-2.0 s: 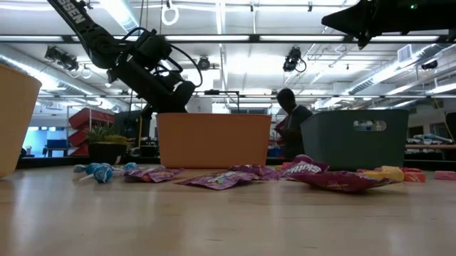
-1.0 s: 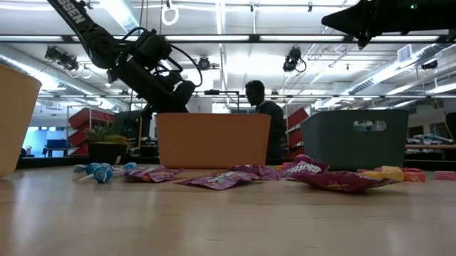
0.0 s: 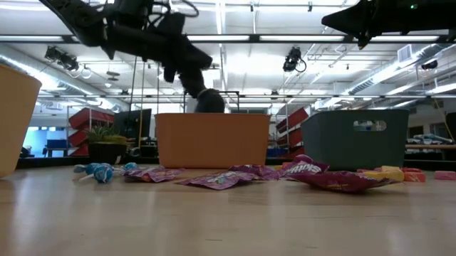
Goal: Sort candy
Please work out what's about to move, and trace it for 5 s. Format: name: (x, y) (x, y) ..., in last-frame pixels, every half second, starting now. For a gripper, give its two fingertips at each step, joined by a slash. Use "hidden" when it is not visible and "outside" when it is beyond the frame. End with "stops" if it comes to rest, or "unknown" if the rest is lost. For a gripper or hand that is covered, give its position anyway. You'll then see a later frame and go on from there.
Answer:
blue lollipop: (131, 169) (131, 169) (131, 169) (131, 169) (131, 169) (132, 169) (132, 169) (133, 169) (119, 167) (126, 156) (140, 138)
blue lollipop: (95, 169) (95, 169) (95, 169) (95, 169) (95, 169) (95, 169) (95, 169) (95, 169) (63, 169) (55, 169) (55, 169)
robot's left gripper: (210, 64)/(212, 61) (165, 100)/(162, 96) (123, 137)/(124, 134) (142, 139)/(145, 136) (136, 155)/(140, 153) (139, 163)/(143, 161) (140, 167)/(145, 164) (139, 175)/(145, 174) (141, 175)/(142, 175) (151, 163)/(151, 163) (165, 135)/(165, 135)

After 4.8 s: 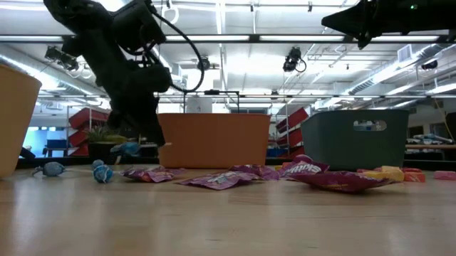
blue lollipop: (135, 148) (156, 112) (187, 68) (201, 46) (199, 46) (199, 54) (204, 64) (212, 77) (221, 90) (227, 104) hidden
robot's left gripper: (161, 145)/(161, 145) (180, 106)/(180, 106) (207, 49)/(207, 49) (212, 22)/(212, 22) (207, 28)/(207, 28) (203, 39)/(203, 39) (211, 47)/(211, 47) (218, 56)/(218, 56) (225, 65)/(225, 65) (231, 87)/(231, 87) (232, 106)/(232, 106)

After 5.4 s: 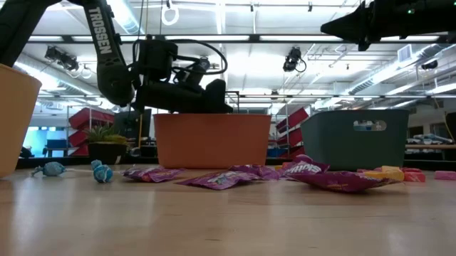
orange plastic bin: (212, 140) (212, 140) (212, 139) (212, 139) (212, 139) (212, 139) (212, 139) (209, 138) (202, 135) (194, 131) (193, 131)
robot's left gripper: (231, 110)/(231, 110) (230, 112)/(230, 112) (229, 112)/(230, 112) (229, 112)/(230, 112) (229, 112)/(230, 112) (227, 113)/(230, 112) (229, 90)/(233, 89) (245, 64)/(246, 61) (242, 134)/(243, 132) (250, 106)/(251, 104) (242, 31)/(239, 27)

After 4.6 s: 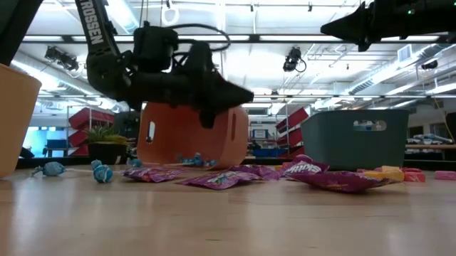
orange plastic bin: (193, 131) (193, 131) (193, 131) (193, 131) (193, 131) (193, 131) (193, 131) (193, 131) (190, 130) (186, 129) (184, 128)
robot's left gripper: (252, 98)/(252, 95) (240, 24)/(237, 20) outside outside (200, 34)/(200, 34) (196, 62)/(196, 62) (195, 68)/(195, 67) (193, 77)/(193, 77) (192, 82)/(192, 82) (189, 88)/(189, 88) (189, 89)/(189, 88)
robot's right gripper: (320, 30)/(320, 30) (320, 22)/(320, 22) (298, 22)/(298, 22) (268, 29)/(268, 29) (240, 52)/(243, 52) (216, 69)/(225, 66) (222, 89)/(232, 83) (229, 93)/(237, 89) (235, 93)/(236, 92) (235, 89)/(235, 89) (232, 88)/(232, 88)

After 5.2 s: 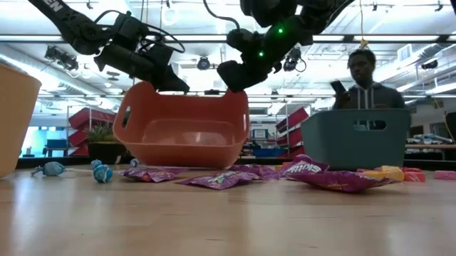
orange plastic bin: (182, 128) (185, 128) (190, 129) (194, 131) (199, 133) (204, 134) (207, 139) stops
robot's left gripper: (189, 88)/(189, 88) (189, 89)/(189, 89) (189, 80)/(189, 80) (190, 69)/(190, 69) (188, 71)/(188, 71) (185, 72)/(186, 72) (185, 74)/(185, 74) (194, 73)/(194, 73) (181, 62)/(181, 62) (134, 107)/(134, 107) (122, 127)/(122, 127)
robot's right gripper: (233, 93)/(233, 93) (236, 95)/(236, 95) (240, 97)/(240, 97) (245, 101)/(245, 101) (246, 104)/(246, 104) (248, 106)/(248, 106) (246, 104)/(247, 104) (250, 90)/(253, 90) (257, 68)/(260, 68) (262, 63)/(264, 63) (271, 73)/(273, 73)

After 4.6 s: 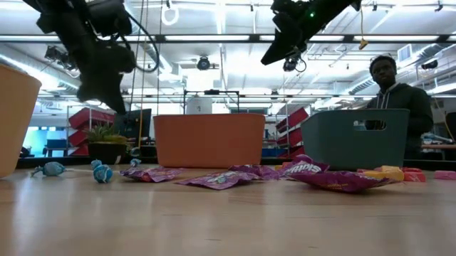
robot's left gripper: (124, 114)/(124, 114) (123, 132)/(123, 132) (122, 143)/(128, 143) (122, 153)/(129, 153) (125, 155)/(134, 155) (125, 152)/(133, 152) (128, 149)/(137, 149) (126, 150)/(136, 150) (125, 150)/(135, 151) (127, 155)/(136, 154) (128, 164)/(137, 163)
robot's right gripper: (261, 62)/(263, 63) (278, 79)/(280, 79) (296, 90)/(299, 89) (301, 92)/(303, 91) (299, 91)/(301, 90) (299, 91)/(301, 90) (296, 90)/(298, 89) stops

